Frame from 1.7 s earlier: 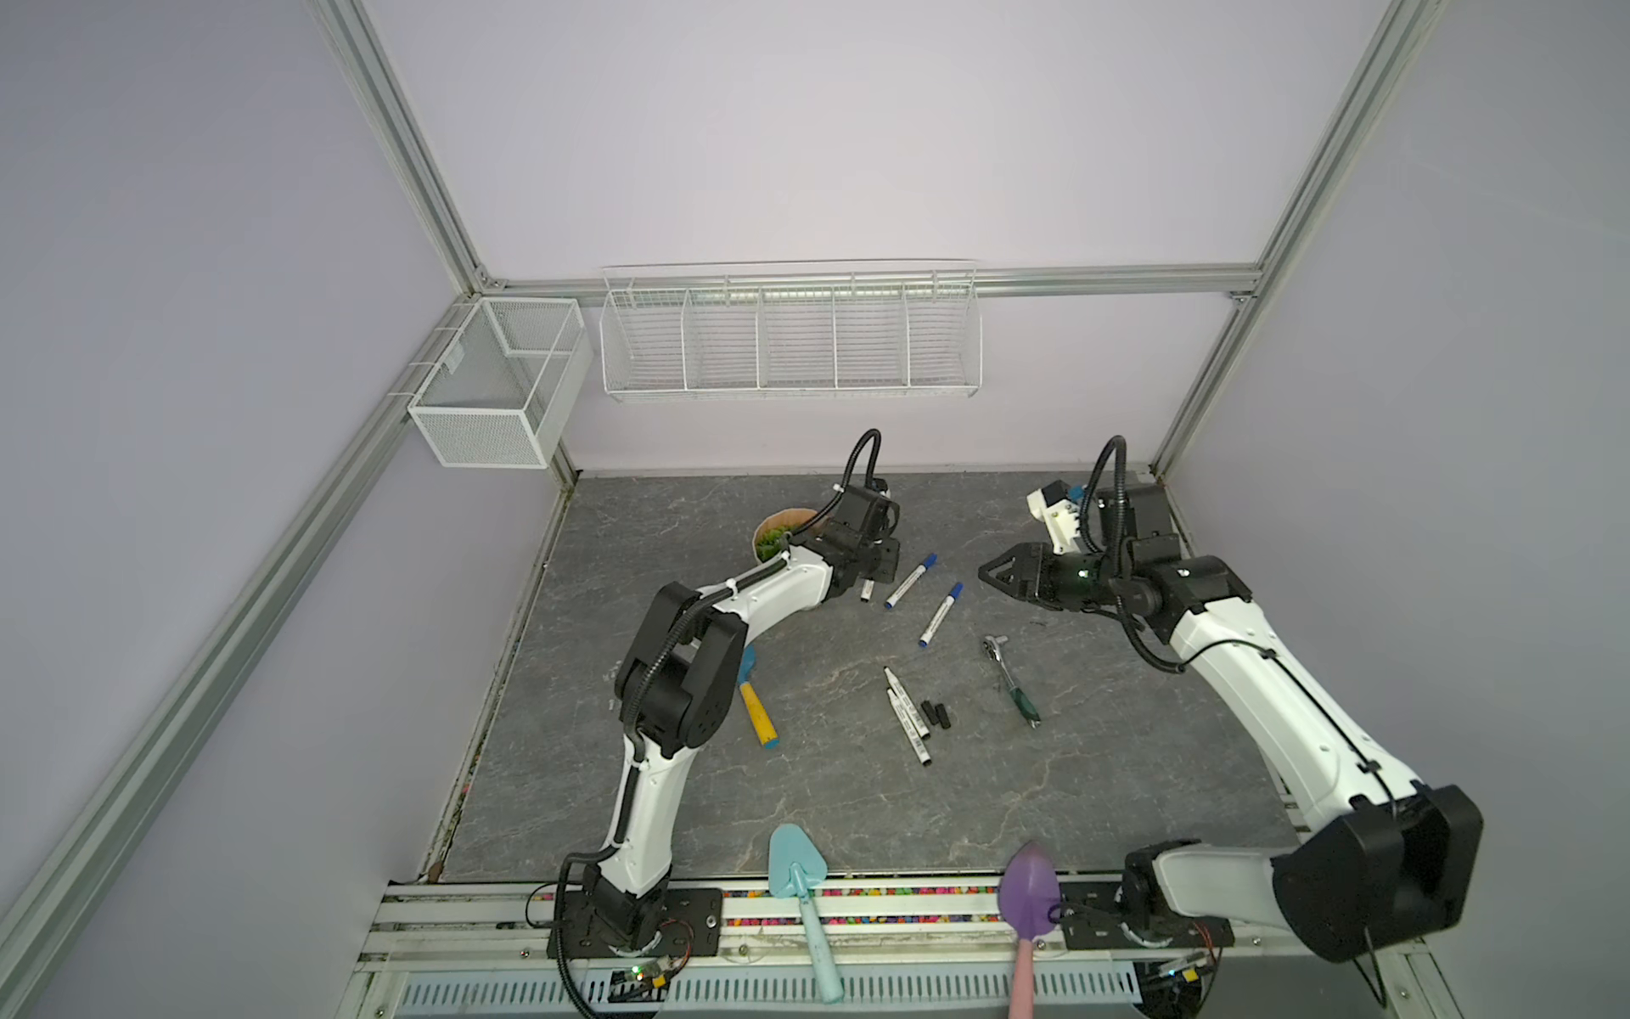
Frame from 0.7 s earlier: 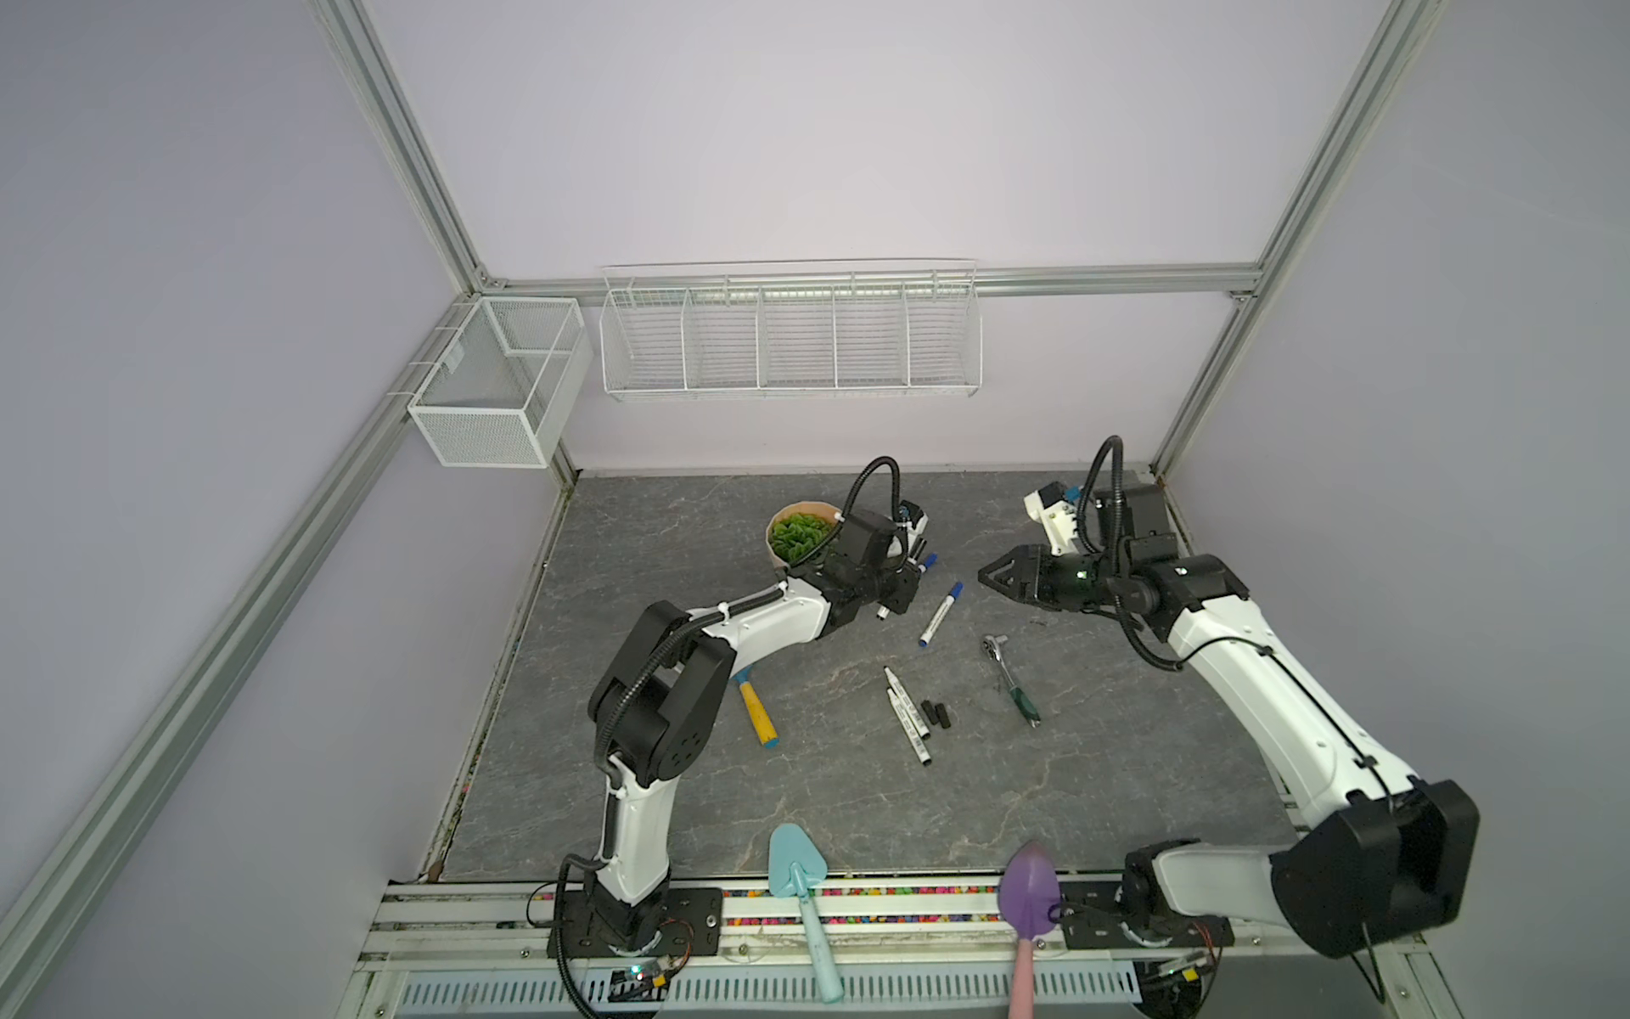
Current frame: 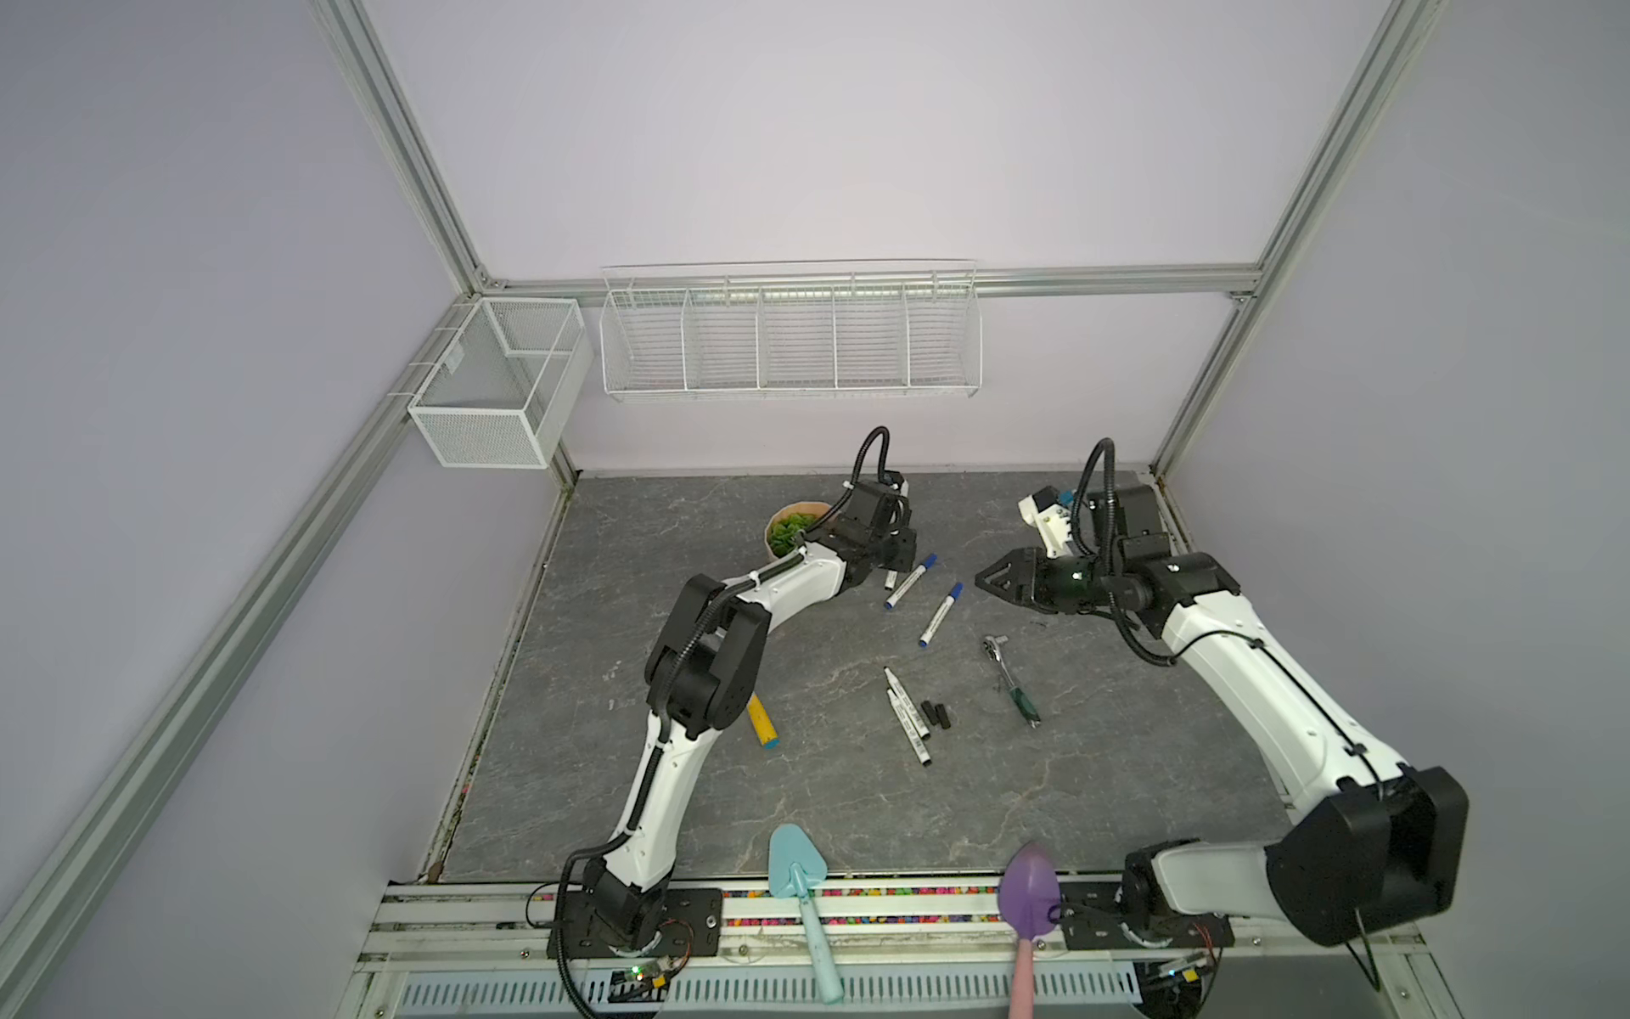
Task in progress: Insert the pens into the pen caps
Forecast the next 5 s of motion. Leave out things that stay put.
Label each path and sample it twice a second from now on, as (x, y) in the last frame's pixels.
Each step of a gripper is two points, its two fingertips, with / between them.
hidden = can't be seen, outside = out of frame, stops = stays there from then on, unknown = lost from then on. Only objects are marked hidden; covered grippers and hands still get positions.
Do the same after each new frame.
tan pot with green plant: (802, 548) (775, 546) stops
white pen with black cap: (896, 558) (865, 577) (869, 579) (873, 579) (867, 582) (866, 583) (866, 583) (866, 583) (866, 583) hidden hidden
white pen: (909, 729) (909, 729) (909, 729) (909, 729) (909, 729) (909, 729) (909, 736) (881, 746) (865, 732) (888, 666) (914, 623)
left gripper: (889, 566)/(902, 568) (855, 583)/(870, 585) (858, 586)/(876, 587) (862, 585)/(883, 586) (856, 580)/(882, 583) (851, 606)/(876, 606) (899, 746)/(925, 739) (874, 743)/(893, 744) (859, 724)/(875, 729) (882, 662)/(894, 661) (909, 624)/(918, 616)
right gripper: (975, 576)/(978, 583) (975, 582)/(978, 590) (975, 583)/(978, 591) (974, 584)/(977, 592) (973, 587)/(975, 595) (973, 591)/(975, 599) (975, 591)/(978, 599) (977, 593)/(980, 600) (978, 594)/(981, 601) (959, 599)/(963, 610) (935, 601)/(940, 615)

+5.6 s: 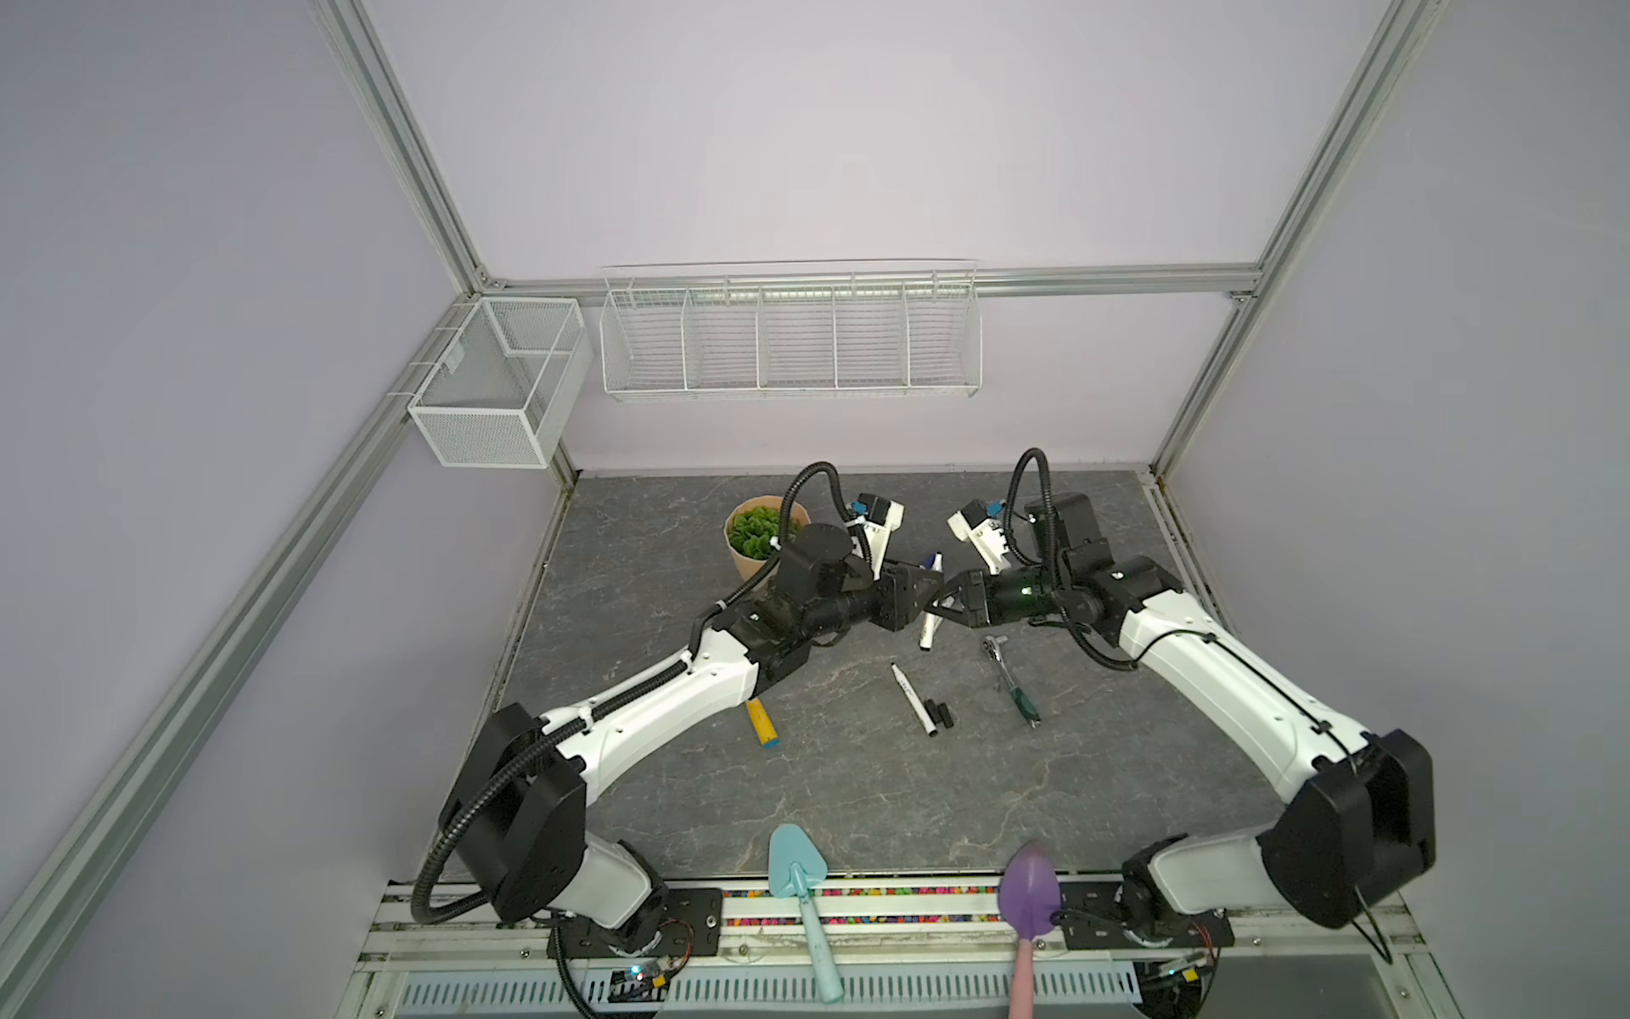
white pen: (932, 601) (940, 587) (951, 581) (963, 594) (961, 595) (960, 596) (905, 588) (865, 580) stops
black pen cap: (942, 716) (942, 716) (942, 716) (942, 716) (942, 716) (942, 716) (942, 716) (942, 716) (945, 703) (946, 679) (939, 657)
left gripper: (927, 609)/(935, 596) (933, 612)/(944, 601) (943, 620)/(958, 608) (955, 637)/(975, 619) (960, 626)/(980, 609) (960, 616)/(978, 604) (901, 612)/(915, 607) (860, 610)/(875, 607) (857, 611)/(872, 609) stops
right gripper: (922, 596)/(927, 611) (931, 585)/(937, 597) (939, 575)/(945, 586) (945, 568)/(953, 581) (947, 567)/(954, 579) (948, 566)/(955, 580) (944, 627)/(954, 640) (938, 701)/(953, 712) (940, 706)/(954, 716) (943, 678)/(953, 687) (933, 656)/(944, 664)

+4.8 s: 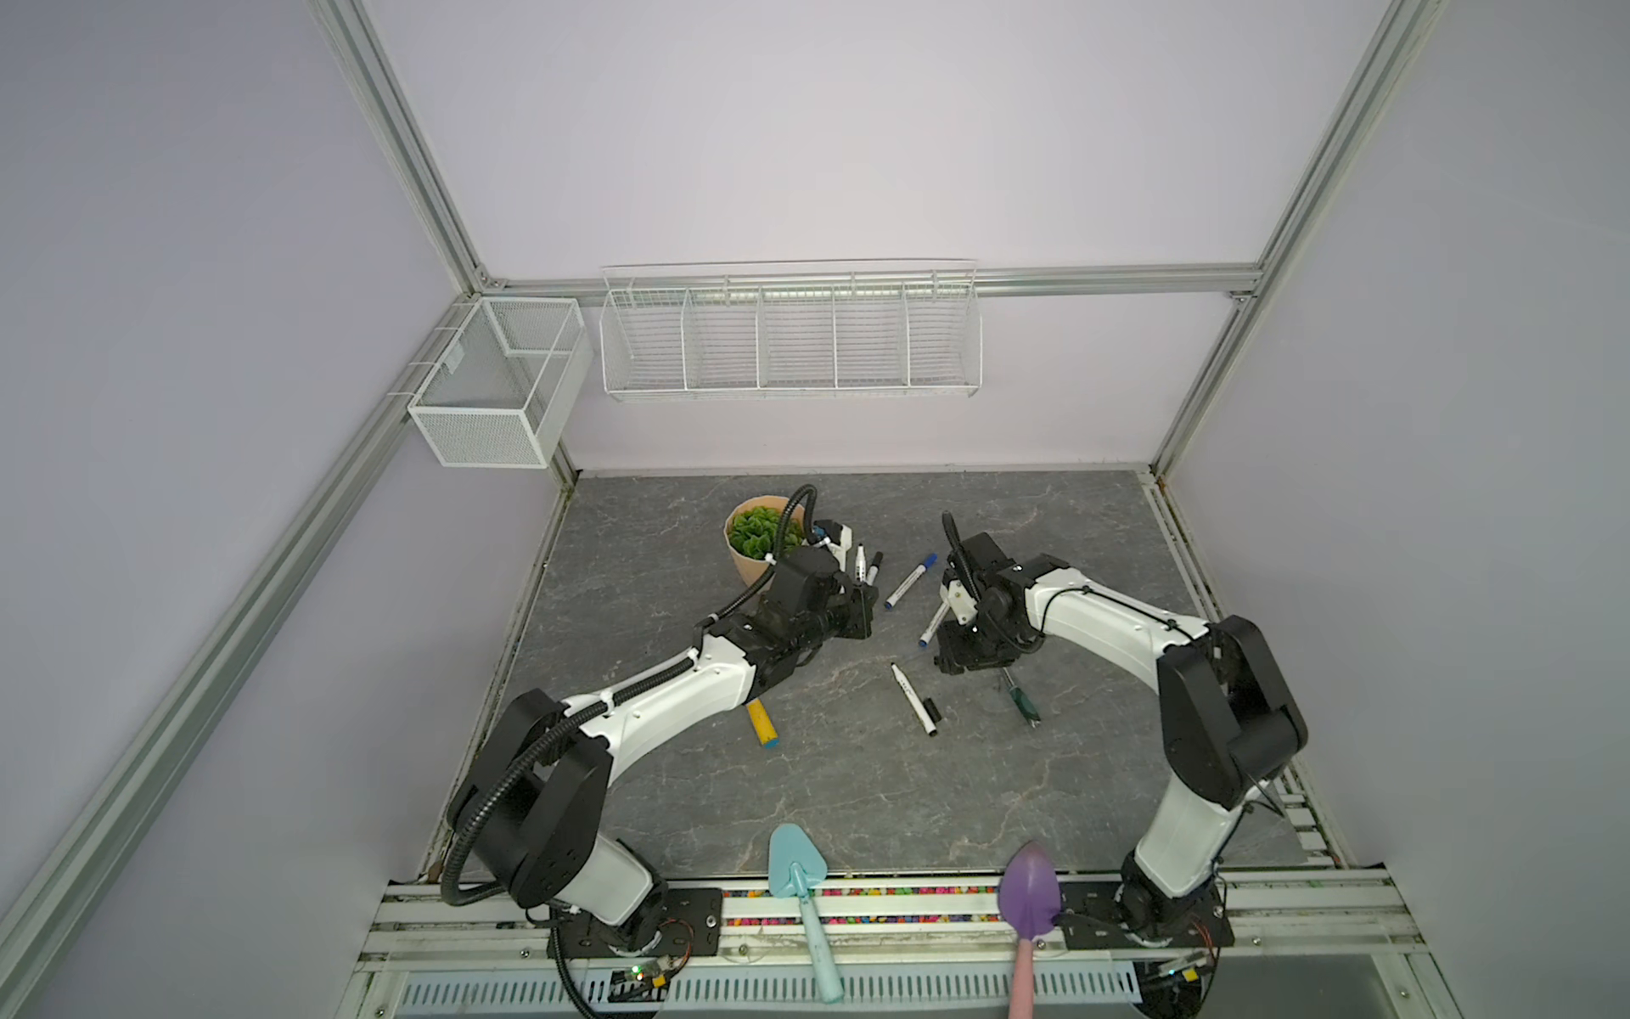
black pen cap: (945, 662) (931, 650) (925, 643) (928, 663) (934, 676) (939, 690) (939, 698) (923, 682) stops
right gripper: (940, 662)/(950, 670) (926, 648)/(936, 655) (922, 643)/(933, 651) (926, 660)/(936, 671) (934, 675)/(944, 686) (943, 689)/(953, 701) (944, 693)/(954, 704) (928, 670)/(938, 678) (913, 663)/(925, 669) stops

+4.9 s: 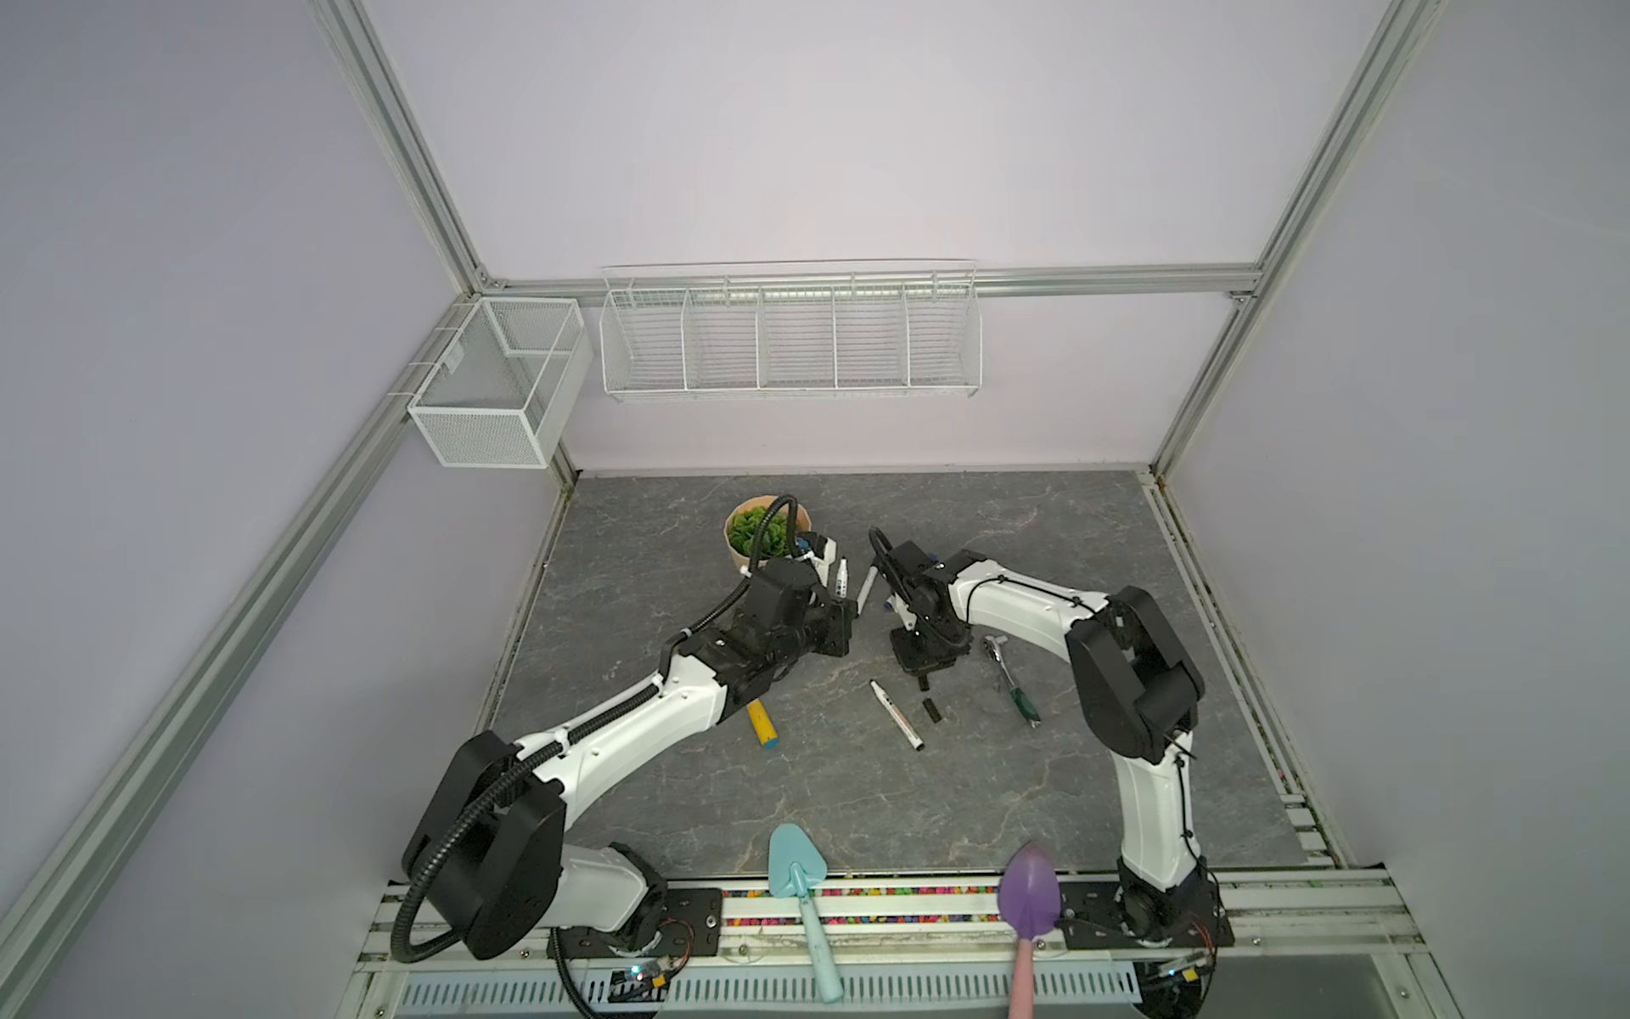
white pen: (840, 601) (865, 619) (903, 637) (907, 632) (907, 633) (909, 637) (906, 619) (906, 614) (908, 625) (907, 627) (905, 612)
black pen cap: (922, 680) (934, 636) (930, 571) (924, 581) (922, 583) (924, 593) (922, 572) (923, 562) (923, 577) (919, 581) (917, 565)
left gripper: (833, 634)/(848, 632) (853, 646)/(869, 645) (893, 655)/(908, 650) (896, 650)/(912, 647) (897, 650)/(912, 648) (898, 653)/(914, 650) (893, 637)/(909, 635) (893, 633)/(908, 630) (896, 645)/(911, 642) (894, 645)/(909, 642) (894, 631)/(909, 628)
right gripper: (914, 670)/(927, 670) (928, 625)/(939, 628) (926, 555)/(935, 564) (919, 562)/(929, 571) (918, 563)/(928, 573) (924, 578)/(932, 588) (921, 560)/(929, 573) (917, 565)/(925, 577) (914, 549)/(922, 562) (908, 552)/(916, 564) (908, 538)/(916, 551)

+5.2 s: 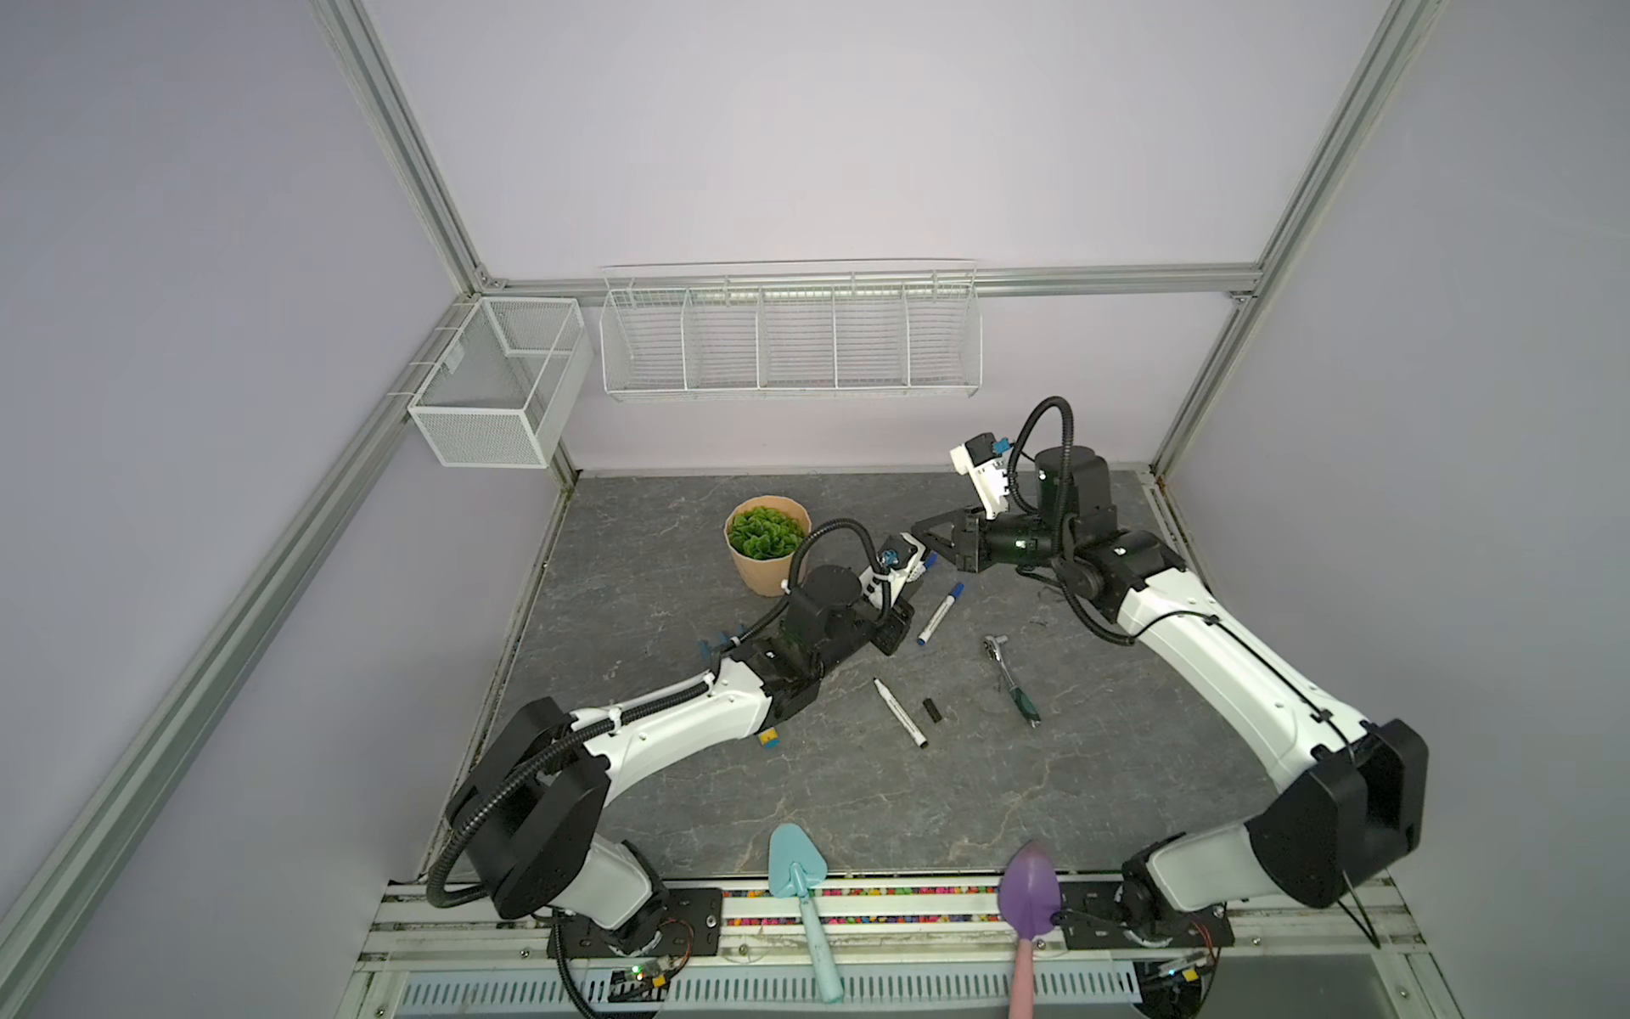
white pen: (904, 599) (911, 599) (910, 591) (899, 595) (891, 606) (902, 604) (903, 614) (890, 603) (861, 577) (840, 587) (834, 598)
black pen cap: (914, 550) (914, 550) (914, 544) (912, 551) (907, 566) (914, 563) (923, 576) (909, 560) (873, 535) hidden hidden
left gripper: (894, 619)/(909, 616) (905, 611)/(920, 604) (903, 601)/(918, 593) (889, 607)/(905, 601) (881, 622)/(896, 616) (894, 619)/(909, 614) (897, 621)/(913, 614) (883, 609)/(898, 605) (853, 585)/(868, 586) (832, 591)/(848, 594) (825, 600)/(844, 603)
right gripper: (909, 527)/(917, 540) (907, 532)/(915, 544) (907, 532)/(914, 545) (907, 537)/(914, 549) (904, 550)/(912, 563) (912, 560)/(919, 573) (917, 562)/(926, 577) (934, 547)/(940, 559) (967, 553)/(972, 564) (974, 563)/(979, 573) (974, 567)/(980, 577)

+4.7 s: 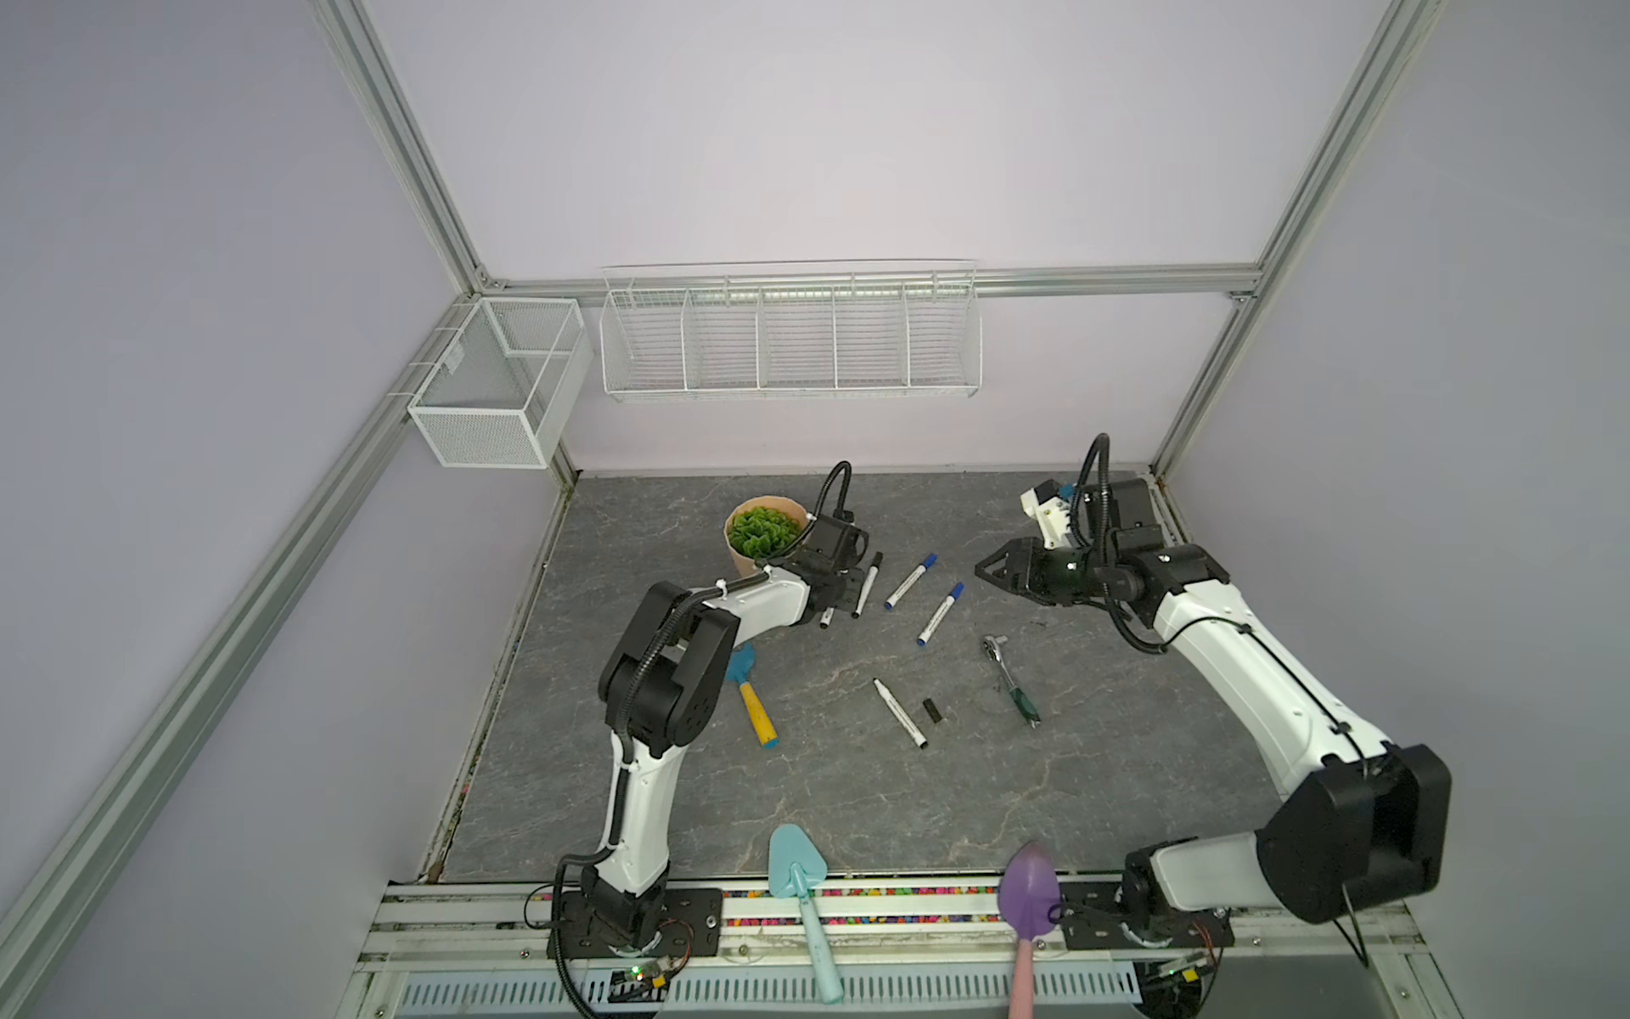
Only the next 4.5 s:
white pen: (899, 713) (899, 713) (899, 713) (899, 713) (899, 713) (899, 712) (902, 680) (910, 591) stops
left gripper: (825, 599)/(840, 601) (825, 601)/(846, 604) (825, 594)/(851, 596) (819, 589)/(846, 592) (815, 619)/(840, 619) (780, 655)/(803, 653) (798, 661)/(821, 657) (869, 646)/(892, 623) (883, 654)/(910, 629) (901, 659)/(931, 634)
right gripper: (973, 566)/(978, 576) (975, 568)/(981, 578) (960, 591)/(965, 601) (950, 606)/(957, 616) (911, 659)/(924, 668) (894, 716)/(912, 709) (897, 682)/(909, 678) (902, 581)/(912, 588) stops

